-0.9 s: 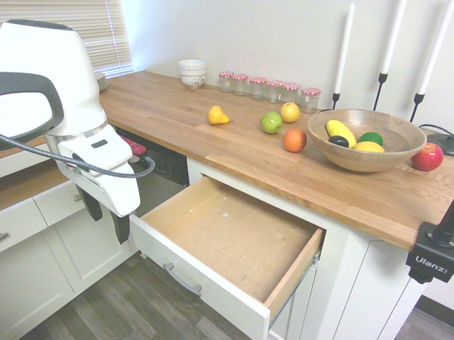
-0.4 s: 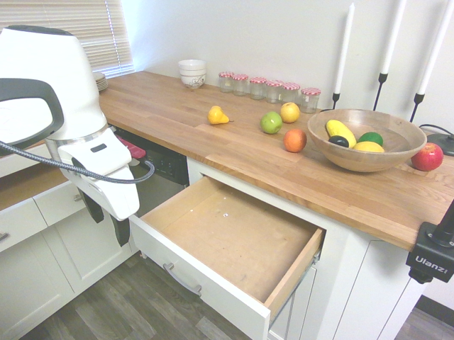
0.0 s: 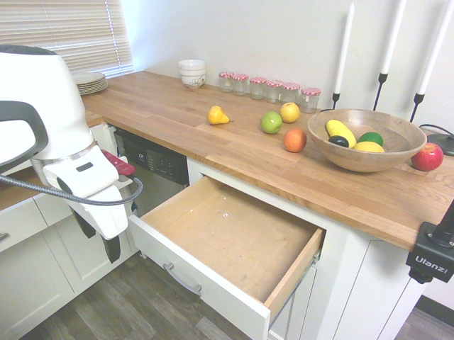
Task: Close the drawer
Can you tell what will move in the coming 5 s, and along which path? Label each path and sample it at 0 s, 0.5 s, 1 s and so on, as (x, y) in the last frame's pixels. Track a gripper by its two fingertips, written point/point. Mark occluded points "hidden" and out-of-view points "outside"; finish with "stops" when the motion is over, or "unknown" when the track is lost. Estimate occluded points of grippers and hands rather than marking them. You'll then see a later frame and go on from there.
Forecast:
white-fronted wooden drawer: (224, 249) (224, 249) (224, 249) (224, 249) (224, 249) (224, 249) (224, 249) (225, 249) (225, 248) (226, 247) (235, 240)
gripper: (118, 255)/(97, 234) (108, 267)/(88, 245) (129, 308)/(110, 282) outside/(120, 315) (165, 331)/(144, 308) (175, 323)/(154, 303) (173, 316)/(161, 304) (171, 307)/(166, 303) (171, 303)/(171, 303) (181, 293)/(181, 293) (193, 274)/(193, 274)

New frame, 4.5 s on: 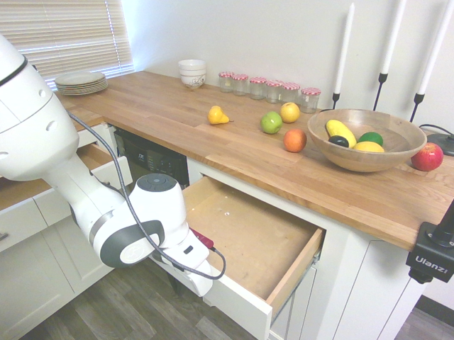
white-fronted wooden drawer: (226, 247) (235, 240) (243, 234) (250, 228) (253, 225) (256, 222) stops
gripper: (181, 293)/(181, 293) (193, 274)/(193, 274) (204, 263)/(204, 263) (218, 253)/(218, 253) (228, 243)/(228, 243) (233, 236)/(233, 236) (235, 232)/(235, 232) (235, 232)/(235, 232) (236, 232)/(236, 232) (236, 233)/(235, 232) (233, 239)/(224, 234)

